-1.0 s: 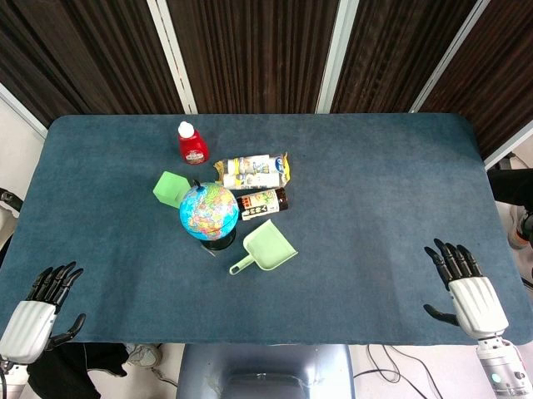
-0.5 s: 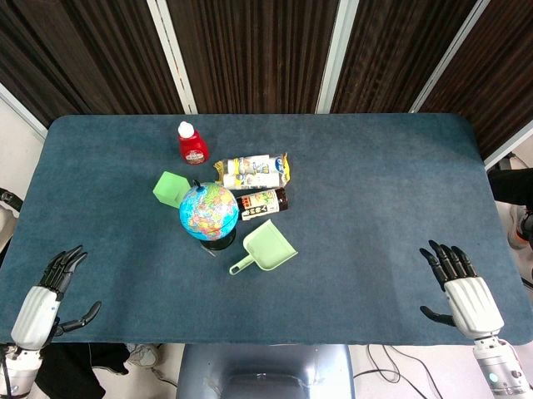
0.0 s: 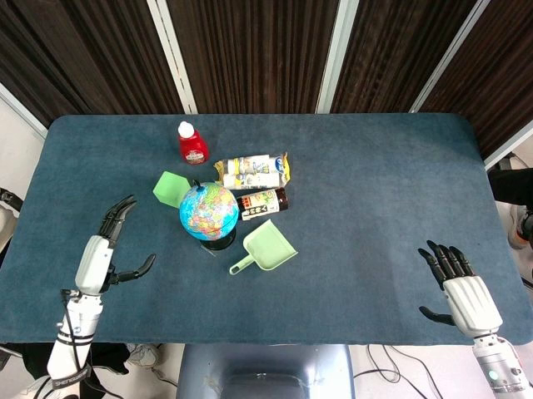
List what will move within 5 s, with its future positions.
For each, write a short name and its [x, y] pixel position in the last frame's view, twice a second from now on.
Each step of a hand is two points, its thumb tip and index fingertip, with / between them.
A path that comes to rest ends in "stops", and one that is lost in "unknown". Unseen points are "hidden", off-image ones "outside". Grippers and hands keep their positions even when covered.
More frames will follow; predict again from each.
left hand: [154, 255]/[136, 202] [185, 232]/[168, 182] [200, 218]/[184, 171] [196, 212]/[180, 169] [190, 208]/[173, 166] [184, 209]/[167, 165] [186, 219]/[171, 171] [202, 226]/[192, 178] [203, 210]/[188, 165] [193, 206]/[180, 165] [181, 207]/[166, 166]
right hand: [420, 308]/[418, 249] [424, 306]/[424, 246] [428, 305]/[429, 245] [428, 305]/[431, 245] [429, 304]/[431, 245] [429, 304]/[432, 245] [427, 306]/[429, 246] [428, 305]/[430, 245] stops

